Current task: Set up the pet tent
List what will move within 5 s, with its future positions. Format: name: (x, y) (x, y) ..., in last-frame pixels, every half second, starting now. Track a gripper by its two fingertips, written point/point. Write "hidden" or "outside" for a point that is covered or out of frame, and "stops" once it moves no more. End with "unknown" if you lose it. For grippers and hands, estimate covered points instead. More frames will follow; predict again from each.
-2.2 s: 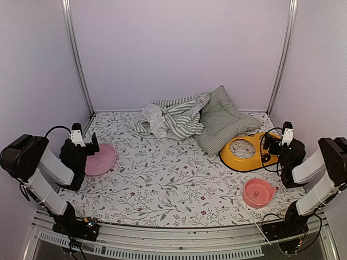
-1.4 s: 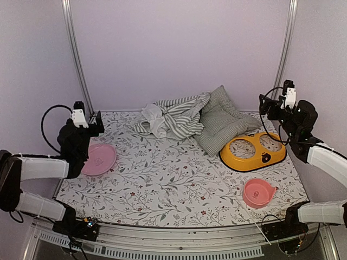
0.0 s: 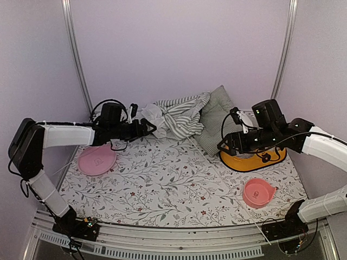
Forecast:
robot's left gripper: (144, 133)/(156, 128) (167, 137)/(175, 134) (173, 139)/(181, 136) (176, 137)/(183, 134) (173, 142)/(180, 140) (173, 137)/(181, 135) (173, 136)/(181, 134) (172, 133)/(180, 131) stops
robot's right gripper: (218, 147)/(232, 143) (222, 176)/(235, 171) (228, 187)/(240, 183) (233, 187)/(246, 183) (235, 191)/(247, 187) (240, 203)/(251, 198) (241, 205)/(252, 200) (241, 208)/(251, 203) (242, 211)/(251, 206) (245, 217)/(254, 211) (247, 225)/(253, 221)

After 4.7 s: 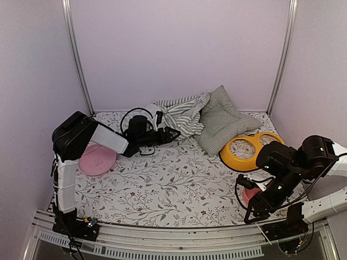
striped fabric pet tent with poles: (173, 118) (173, 118) (173, 115) (167, 110) (165, 109) (165, 109) (164, 111) (162, 120) (166, 123) (170, 124) (174, 125)
grey checked cushion: (223, 122) (223, 122) (223, 122) (218, 119) (217, 119) (217, 119) (218, 119) (222, 121) (224, 121) (226, 121) (229, 121)
robot's left gripper: (171, 135)/(179, 133) (171, 133)/(178, 131) (169, 139)/(176, 138) (162, 138)/(169, 136) (171, 120)/(180, 117) (174, 116)/(183, 113) (178, 117)/(178, 117) (174, 144)/(175, 144) (171, 163)/(171, 163) (170, 167)/(171, 167) (168, 177)/(168, 177)
robot's right gripper: (246, 223)/(255, 216) (248, 223)/(248, 223) (235, 217)/(235, 216) (210, 193)/(210, 193) (203, 188)/(203, 188) (203, 188)/(204, 188) (204, 188)/(204, 188) (207, 208)/(207, 208) (189, 203)/(189, 203) (179, 191)/(179, 191) (168, 181)/(168, 181)

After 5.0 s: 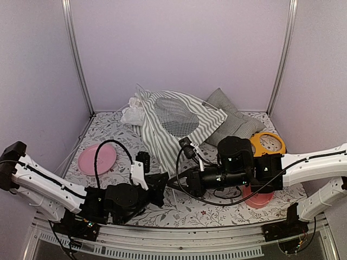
striped fabric pet tent with poles: (173, 125) (175, 130) (177, 146) (178, 151) (178, 152) (178, 152) stops
grey checked cushion: (229, 121) (234, 122) (237, 123) (238, 124) stops
robot's left gripper: (168, 176)/(169, 176) (162, 188)/(162, 188) (160, 202)/(161, 202) (156, 204)/(156, 204) (155, 204)/(156, 205) (154, 204)/(155, 204) (152, 203)/(153, 204) (151, 204)/(152, 204) (150, 205)/(151, 205) stops
robot's right gripper: (168, 181)/(168, 181) (155, 177)/(155, 177) (143, 155)/(143, 155) (140, 156)/(140, 156) (137, 158)/(137, 158) (136, 157)/(136, 157) (137, 157)/(137, 157) (135, 158)/(135, 158) (133, 160)/(133, 160) stops

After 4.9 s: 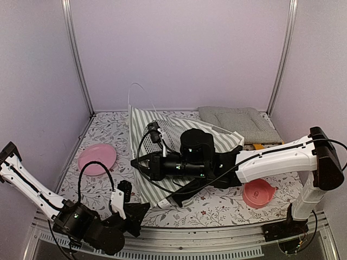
robot's left gripper: (148, 206)/(149, 206) (149, 206)/(149, 206) (148, 206)/(149, 206) (148, 206)/(149, 206) (146, 205)/(146, 206) (144, 206)/(145, 206) (144, 204)/(145, 205) (142, 198)/(144, 199) (129, 188)/(140, 191) (103, 139)/(119, 133) (116, 122)/(132, 118)
robot's right gripper: (133, 161)/(133, 161) (133, 161)/(133, 161) (134, 161)/(134, 161) (133, 162)/(133, 162) (133, 162)/(133, 162) (133, 164)/(133, 164) (132, 165)/(132, 165) (133, 164)/(133, 164) (137, 170)/(137, 170) stops

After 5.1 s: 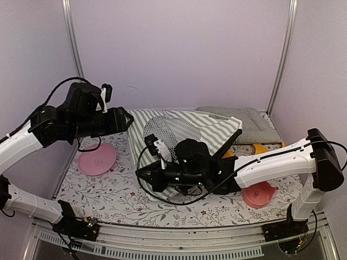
striped fabric pet tent with poles: (176, 147) (174, 145) (169, 128) (170, 128) (164, 123) (171, 121) (176, 110) (193, 108) (199, 115) (193, 120) (191, 120)
robot's left gripper: (118, 122)/(132, 119) (128, 114)/(129, 113) (122, 98)/(123, 98) (130, 99)/(131, 100) (120, 95)/(121, 96) (127, 99)/(128, 100) (148, 101)/(149, 102) (202, 92)/(209, 93) (198, 100)/(218, 103) (195, 104)/(213, 106) (188, 103)/(207, 106)
robot's right gripper: (138, 172)/(138, 172) (128, 163)/(140, 156) (157, 98)/(170, 93) (197, 81)/(212, 80) (211, 101)/(225, 101) (195, 110)/(208, 108) (195, 86)/(210, 85) (209, 74)/(226, 74) (224, 74)/(240, 79) (217, 82)/(232, 88) (198, 67)/(214, 71)

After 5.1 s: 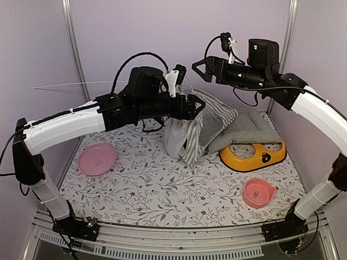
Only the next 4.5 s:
striped fabric pet tent with poles: (191, 120) (191, 120) (190, 120) (188, 120) (188, 120) (188, 119) (182, 116) (184, 120) (178, 119) (175, 115)
robot's left gripper: (185, 101)/(203, 104) (153, 96)/(167, 96) (142, 96)/(156, 94) (152, 93)/(164, 89) (162, 94)/(173, 87) (171, 88)/(172, 87) (170, 85)/(170, 85) (171, 83)/(172, 83) (165, 82)/(165, 82) (162, 77)/(163, 77)
robot's right gripper: (192, 67)/(209, 70) (179, 76)/(190, 76) (181, 79)/(185, 79) (185, 79)/(186, 79) (185, 79)/(185, 79) (187, 79)/(187, 79) (187, 84)/(187, 84) (181, 85)/(185, 85) (180, 87)/(197, 85) (199, 104)/(210, 103)

